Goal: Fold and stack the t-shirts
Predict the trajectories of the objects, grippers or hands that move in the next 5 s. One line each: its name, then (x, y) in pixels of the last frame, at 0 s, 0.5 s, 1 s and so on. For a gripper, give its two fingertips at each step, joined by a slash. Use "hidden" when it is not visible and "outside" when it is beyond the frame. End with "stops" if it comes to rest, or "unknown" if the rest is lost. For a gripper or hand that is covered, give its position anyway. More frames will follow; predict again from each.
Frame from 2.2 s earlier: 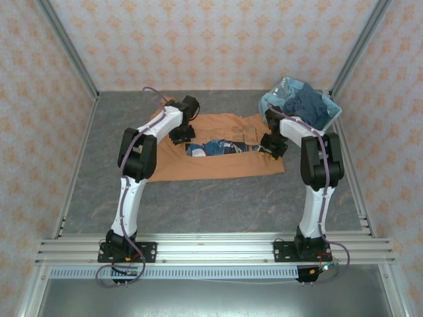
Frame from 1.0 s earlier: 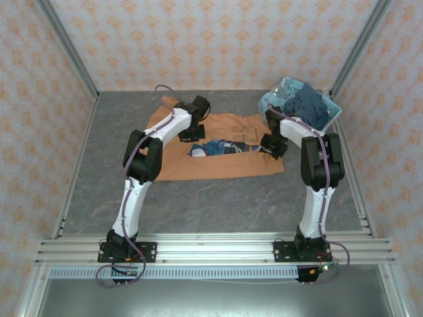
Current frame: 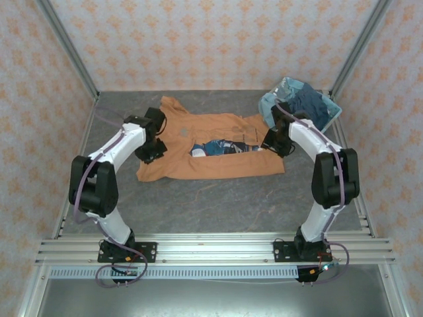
orange t-shirt: (206, 145) (205, 146) (204, 149) (199, 166) (198, 173) stops
robot's left gripper: (152, 160)/(156, 158) (145, 174)/(147, 173) (138, 178)/(140, 177) (126, 203)/(129, 201) (119, 161)/(125, 154) (158, 118)/(165, 112) (158, 113)/(166, 107) (162, 119)/(165, 117) (161, 119)/(161, 119) stops
robot's right gripper: (266, 149)/(275, 154) (270, 168)/(277, 172) (269, 173)/(276, 176) (266, 201)/(274, 204) (263, 167)/(273, 171) (264, 133)/(273, 138) (265, 139)/(275, 144) (265, 140)/(275, 144) (265, 137)/(272, 141) (265, 138)/(272, 142) (268, 139)/(269, 140)

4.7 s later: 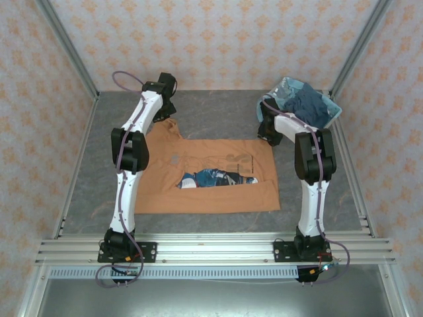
orange t-shirt: (198, 173) (198, 173) (198, 172) (199, 180) (200, 188) stops
robot's left gripper: (161, 118)/(161, 118) (159, 117)/(159, 117) (156, 116)/(156, 116) (139, 143)/(139, 143) (134, 173)/(134, 173) (133, 188)/(133, 188) (137, 199)/(137, 199) (144, 199)/(144, 199) (153, 198)/(153, 198) (161, 195)/(161, 195) (149, 202)/(149, 202)
robot's right gripper: (265, 137)/(271, 140) (269, 139)/(269, 139) (270, 134)/(270, 134) (275, 147)/(275, 147) (277, 166)/(277, 166) (276, 172)/(276, 172) (277, 174)/(277, 174) (273, 174)/(284, 178) stops

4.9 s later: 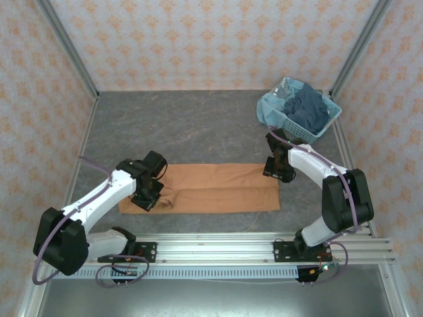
orange t-shirt: (200, 188) (200, 188) (200, 188) (200, 187) (198, 184) (203, 176) (214, 164) (223, 155) stops
robot's left gripper: (153, 202)/(153, 202) (140, 194)/(140, 194) (126, 189)/(137, 186) (151, 189)/(153, 188) (149, 193)/(150, 192) (169, 144)/(171, 143) (204, 114)/(210, 109) (193, 107)/(203, 101) (195, 214)/(207, 210) (207, 215)/(213, 212) (207, 214)/(207, 214)
robot's right gripper: (269, 175)/(281, 178) (269, 175)/(281, 178) (269, 175)/(281, 179) (268, 174)/(277, 177) (265, 174)/(273, 176) (267, 189)/(275, 192) (236, 196)/(245, 202) (242, 175)/(254, 184) (254, 183)/(266, 187) (255, 191)/(268, 195) (249, 202)/(261, 204)

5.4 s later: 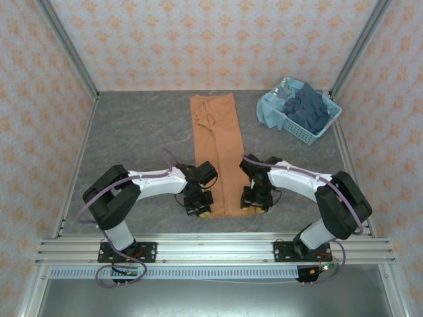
orange t-shirt: (221, 157) (218, 161) (216, 157) (216, 149) (216, 140) (215, 138) (215, 138) (215, 138) (216, 129) (216, 130) (214, 149)
robot's left gripper: (206, 214)/(206, 214) (202, 218)/(202, 218) (198, 209)/(199, 209) (200, 172)/(200, 171) (199, 147)/(199, 147) (188, 140)/(197, 133) (188, 171)/(196, 164) (191, 177)/(198, 171) (199, 164)/(199, 164) (198, 137)/(198, 137) (195, 185)/(195, 185)
robot's right gripper: (246, 209)/(256, 211) (248, 213)/(248, 213) (243, 204)/(243, 204) (238, 169)/(238, 169) (234, 143)/(234, 143) (232, 131)/(245, 135) (240, 157)/(250, 161) (235, 168)/(244, 174) (238, 163)/(238, 163) (240, 138)/(240, 138) (241, 181)/(241, 181)

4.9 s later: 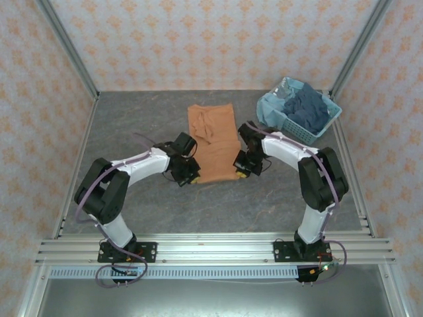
orange t-shirt: (214, 143) (216, 158) (219, 165) (219, 162) (219, 158) (219, 156) (219, 156) (219, 155) (214, 149) (178, 132) (142, 114)
robot's left gripper: (196, 178)/(196, 178) (194, 195)/(194, 195) (193, 186)/(193, 186) (194, 161)/(194, 161) (201, 137)/(201, 136) (189, 127)/(199, 118) (201, 184)/(209, 171) (213, 182)/(217, 170) (219, 166)/(219, 165) (177, 143)/(177, 142) (136, 130)/(136, 130)
robot's right gripper: (240, 174)/(240, 174) (243, 193)/(243, 193) (244, 181)/(244, 181) (242, 163)/(242, 163) (240, 144)/(240, 144) (247, 127)/(257, 134) (249, 160)/(258, 169) (245, 155)/(253, 165) (244, 153)/(252, 164) (245, 148)/(253, 159) (243, 144)/(251, 154)

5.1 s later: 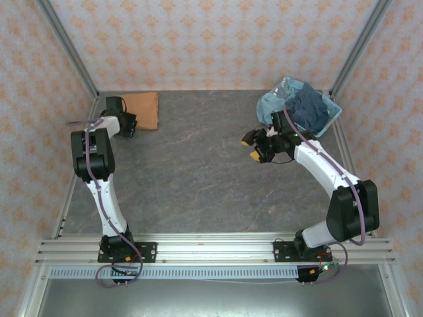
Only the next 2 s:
robot's left gripper: (134, 127)/(134, 126) (129, 129)/(132, 119) (136, 120)/(151, 101) (106, 153)/(129, 139) (121, 155)/(144, 151)
robot's right gripper: (243, 143)/(251, 154) (241, 130)/(249, 142) (253, 102)/(266, 120) (285, 132)/(307, 144) (292, 150)/(314, 158)

